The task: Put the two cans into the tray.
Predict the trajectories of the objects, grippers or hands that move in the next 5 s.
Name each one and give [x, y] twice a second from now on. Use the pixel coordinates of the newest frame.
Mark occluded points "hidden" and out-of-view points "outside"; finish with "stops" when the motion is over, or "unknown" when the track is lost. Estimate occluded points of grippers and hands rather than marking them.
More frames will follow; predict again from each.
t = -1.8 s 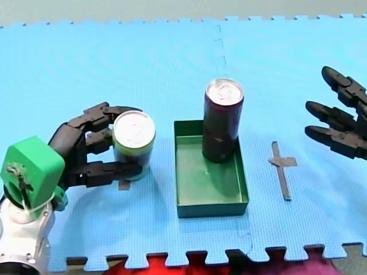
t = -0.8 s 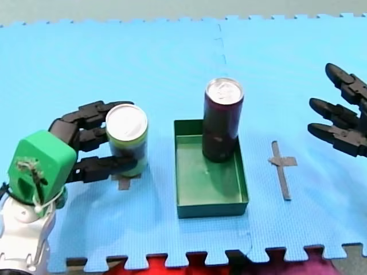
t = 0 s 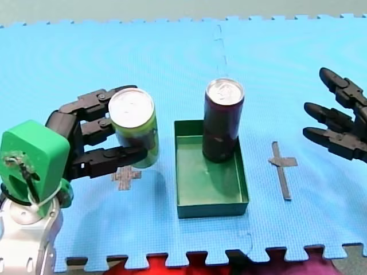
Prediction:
green drink can: [135, 129] [132, 115] [139, 107] [156, 113] [167, 121] [175, 127] [188, 134] [198, 139] [200, 143] [200, 146] [207, 148]
robot's left hand: [142, 125] [135, 105] [149, 104] [158, 105] [169, 116] [179, 124] [192, 127] [200, 132] [204, 138] [205, 138] [205, 141]

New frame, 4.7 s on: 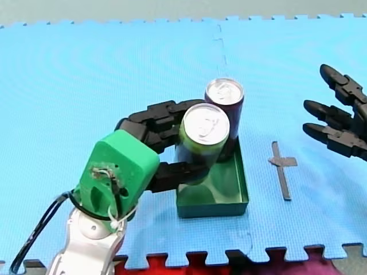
green drink can: [201, 146] [211, 149] [221, 152] [226, 155] [224, 158] [217, 160] [212, 161] [208, 163] [205, 165] [206, 167] [203, 170]
robot's left hand: [205, 140] [215, 140] [226, 144] [230, 149] [226, 152] [221, 154] [215, 155] [212, 158] [209, 161] [210, 162] [206, 165]

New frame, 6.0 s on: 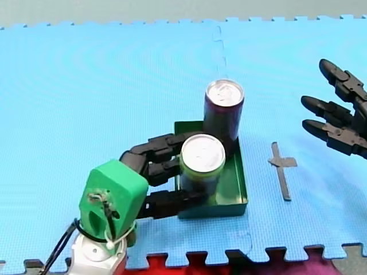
robot's left hand: [205, 171] [198, 180] [196, 180] [195, 176] [189, 168] [185, 166] [150, 165] [123, 147] [110, 134] [105, 143] [121, 163]
robot's right hand: [307, 109] [308, 110] [309, 111] [309, 113] [309, 114] [309, 114] [308, 113] [308, 113] [291, 123] [296, 135] [291, 144]

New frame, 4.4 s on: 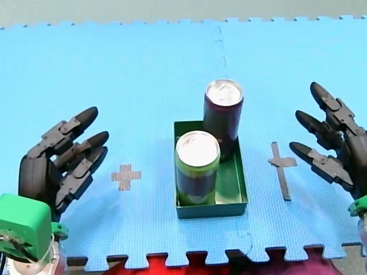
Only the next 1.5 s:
robot's left hand: [105, 140] [113, 157] [126, 165] [112, 164]
robot's right hand: [296, 132] [293, 142] [288, 152] [286, 155]

